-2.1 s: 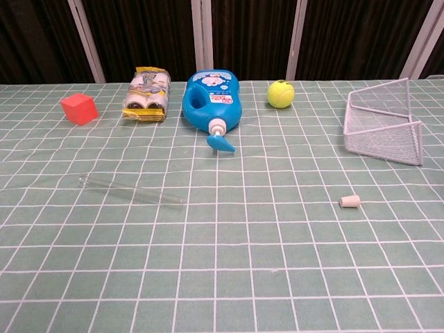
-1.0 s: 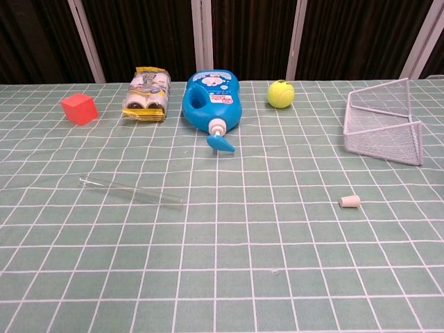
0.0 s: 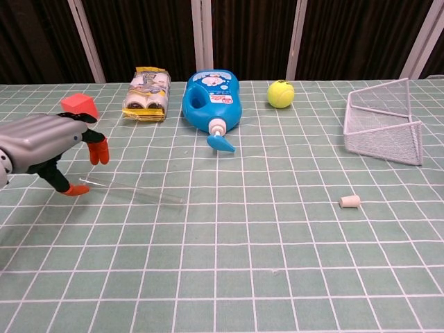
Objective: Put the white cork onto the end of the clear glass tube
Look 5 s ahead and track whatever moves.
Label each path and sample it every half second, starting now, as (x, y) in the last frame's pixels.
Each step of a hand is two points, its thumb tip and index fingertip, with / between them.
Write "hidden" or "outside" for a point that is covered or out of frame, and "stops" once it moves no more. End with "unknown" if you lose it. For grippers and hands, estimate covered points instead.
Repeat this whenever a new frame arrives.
clear glass tube: (132, 191) (132, 191) (132, 192) (133, 192) (144, 181) (160, 159) (162, 127) (149, 95) (139, 84) stops
left robot hand: (88, 189)/(94, 163) (111, 193)/(115, 173) (123, 196)/(125, 178) (125, 198)/(124, 182) (134, 186)/(130, 174) (146, 166)/(141, 156) (149, 137)/(144, 129) (136, 108)/(132, 100) (127, 96)/(123, 90) stops
right robot hand: outside outside outside outside outside outside outside (409, 193)/(389, 156) (369, 203)/(359, 177) (359, 207)/(352, 186) (357, 207)/(352, 190)

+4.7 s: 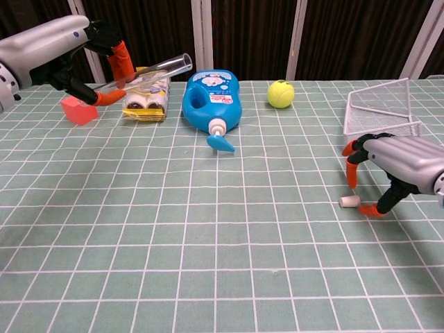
clear glass tube: (137, 80) (136, 83) (135, 85) (133, 86) (139, 89) (164, 105) (195, 118) (206, 117) (205, 122) (207, 126) (213, 131)
white cork: (350, 201) (349, 200) (349, 200) (348, 199) (348, 180) (348, 117) (332, 65) (300, 68) (289, 75) (281, 82) (281, 88)
left robot hand: (125, 93)/(121, 87) (125, 95)/(121, 88) (124, 97)/(120, 91) (122, 98)/(118, 92) (128, 102)/(124, 97) (156, 117)/(150, 113) (189, 130)/(181, 127) (202, 129)/(192, 127) (202, 132)/(192, 130) (205, 136)/(195, 134) (210, 140)/(200, 138)
right robot hand: (359, 208)/(352, 188) (356, 207)/(352, 191) (354, 206)/(351, 193) (354, 206)/(351, 192) (353, 187)/(350, 173) (353, 125)/(351, 109) (337, 73)/(335, 56) (307, 75)/(302, 59) (296, 82)/(291, 66) (288, 89)/(284, 74) (288, 94)/(283, 79)

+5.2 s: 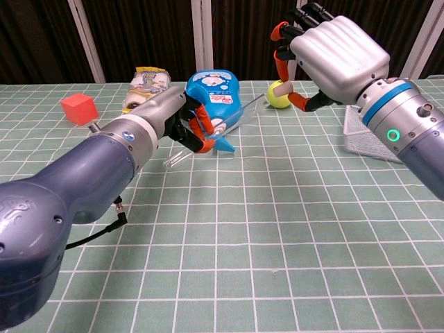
clear glass tube: (216, 133) (217, 133) (219, 134) (221, 136) (222, 137) (222, 137) (221, 138) (221, 140) (223, 139) (226, 139) (230, 134)
white cork: (282, 89) (281, 92) (278, 95) (277, 96) (278, 97) (277, 98) (276, 100) (275, 103) (276, 102) (279, 101) (282, 93)
left robot hand: (213, 142)/(203, 139) (214, 142)/(203, 140) (216, 143)/(206, 141) (218, 145)/(208, 143) (220, 146)/(209, 144) (220, 147)/(210, 144) (220, 147)/(210, 145) (222, 148)/(211, 146) (224, 146)/(213, 144) (226, 146)/(216, 144) (230, 142)/(220, 140)
right robot hand: (289, 96)/(284, 80) (288, 98)/(283, 83) (285, 101)/(280, 85) (284, 102)/(280, 87) (285, 104)/(280, 88) (284, 104)/(279, 89) (284, 107)/(278, 92) (283, 109)/(276, 95) (283, 107)/(277, 93) (285, 106)/(279, 92) (289, 100)/(260, 58)

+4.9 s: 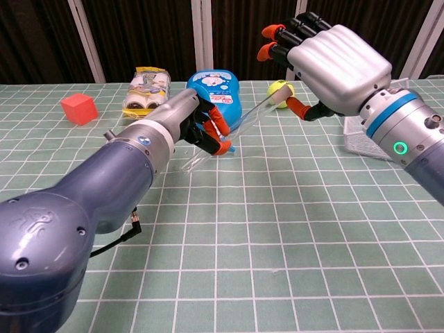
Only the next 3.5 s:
clear glass tube: (230, 135) (232, 128) (224, 123) (203, 140) (187, 160) (180, 178) (176, 189) (170, 195)
white cork: (281, 94) (287, 87) (282, 82) (264, 111) (248, 142) (240, 171) (235, 187) (229, 197)
left robot hand: (230, 143)/(219, 141) (232, 136)/(223, 135) (224, 130)/(213, 128) (203, 149)/(192, 147) (186, 168)/(176, 165) (177, 185)/(168, 180) (172, 195)/(163, 189) (162, 203)/(157, 189)
right robot hand: (287, 100)/(259, 58) (296, 101)/(266, 56) (311, 96)/(282, 44) (335, 81)/(310, 27) (349, 69)/(328, 12) (353, 64)/(334, 6) (353, 65)/(334, 7) (358, 66)/(339, 8)

